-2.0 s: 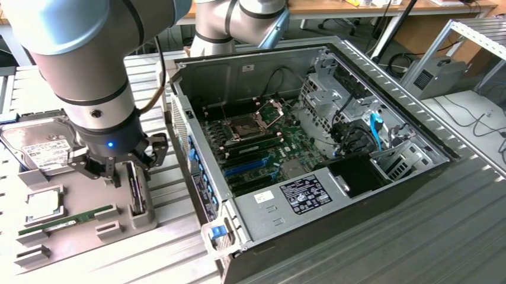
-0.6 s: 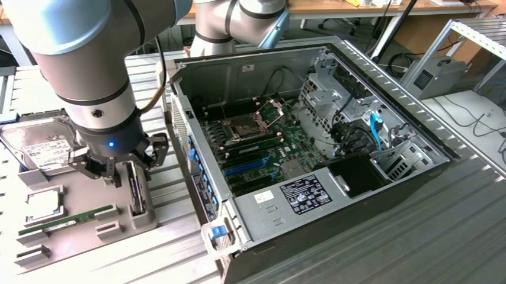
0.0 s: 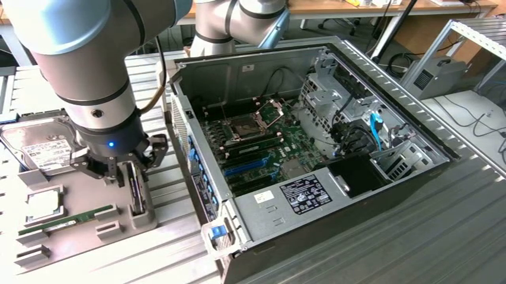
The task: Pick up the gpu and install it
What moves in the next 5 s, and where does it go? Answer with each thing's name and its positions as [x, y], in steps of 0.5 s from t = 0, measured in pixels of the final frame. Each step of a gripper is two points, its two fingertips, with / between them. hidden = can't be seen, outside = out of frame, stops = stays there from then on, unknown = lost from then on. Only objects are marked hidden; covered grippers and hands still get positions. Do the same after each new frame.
graphics card: [134, 185] [134, 185] [134, 185] [134, 185] [134, 185] [134, 185] [134, 185] [132, 182] [131, 180] [131, 177] [130, 173]
gripper: [147, 175]/[122, 180] [141, 176]/[128, 179] [140, 177]/[130, 179] [140, 177]/[130, 179] [140, 177]/[130, 179] [140, 177]/[130, 179] [140, 176]/[129, 178] [139, 173]/[128, 176] [138, 170]/[127, 173] [137, 167]/[126, 170] [136, 164]/[124, 166]

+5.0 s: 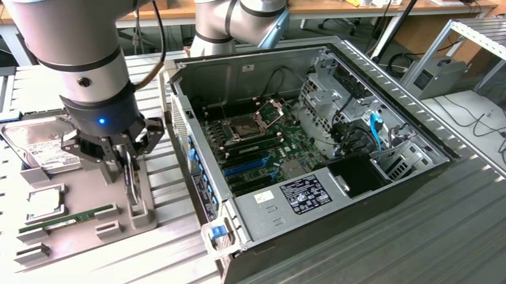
graphics card: [130, 173] [128, 168] [127, 165] [126, 165] [126, 165] [126, 164] [125, 162] [123, 158] [122, 154] [118, 143] [110, 120]
gripper: [136, 164]/[124, 166] [134, 159]/[123, 162] [133, 156]/[122, 159] [133, 156]/[122, 159] [133, 156]/[122, 159] [133, 156]/[122, 158] [132, 153]/[120, 155] [131, 149]/[119, 151] [130, 147]/[118, 150] [125, 134]/[113, 136] [115, 104]/[101, 106]

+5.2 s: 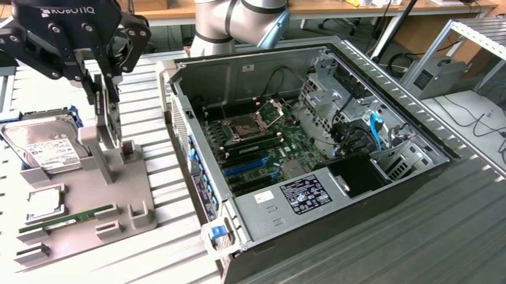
graphics card: [107, 111] [105, 109] [108, 108] [114, 107] [123, 106] [134, 103] [147, 101] [157, 99] [166, 97] [174, 95] [182, 94]
gripper: [113, 96]/[97, 98] [111, 92]/[96, 94] [113, 92]/[98, 93] [119, 91]/[103, 93] [126, 90]/[111, 91] [137, 88]/[123, 90] [150, 86]/[136, 88] [159, 84]/[145, 86] [168, 83]/[154, 84] [175, 81]/[162, 83] [184, 80]/[171, 82]

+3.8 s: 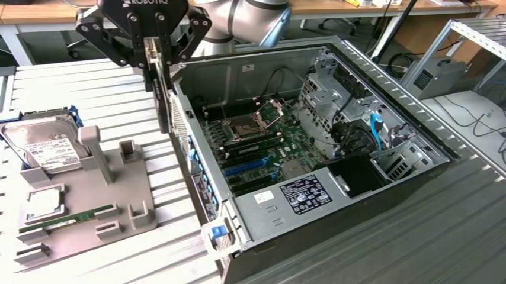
graphics card: [163, 98] [171, 96] [179, 94] [187, 92] [195, 91] [205, 88] [215, 86] [224, 84] [233, 82] [244, 80] [253, 78]
gripper: [164, 83]/[150, 85] [172, 82]/[159, 84] [181, 81]/[168, 82] [190, 79]/[177, 80] [199, 77]/[186, 79] [208, 76]/[195, 77] [217, 74]/[206, 75] [226, 72]/[214, 73] [234, 70]/[223, 72] [245, 68]/[234, 69] [254, 66]/[244, 67]

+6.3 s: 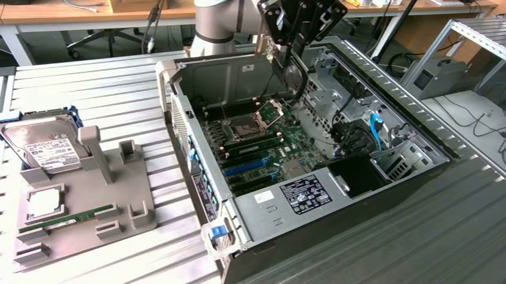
graphics card: [289, 69] [296, 67] [304, 65] [311, 63] [317, 62] [323, 61] [329, 60] stops
gripper: [289, 60]/[280, 61] [302, 58]/[293, 59] [312, 56]/[303, 57] [320, 55]/[312, 56] [327, 54]/[319, 55] [335, 53]/[327, 54] [340, 52]/[332, 53] [340, 52]/[332, 53] stops

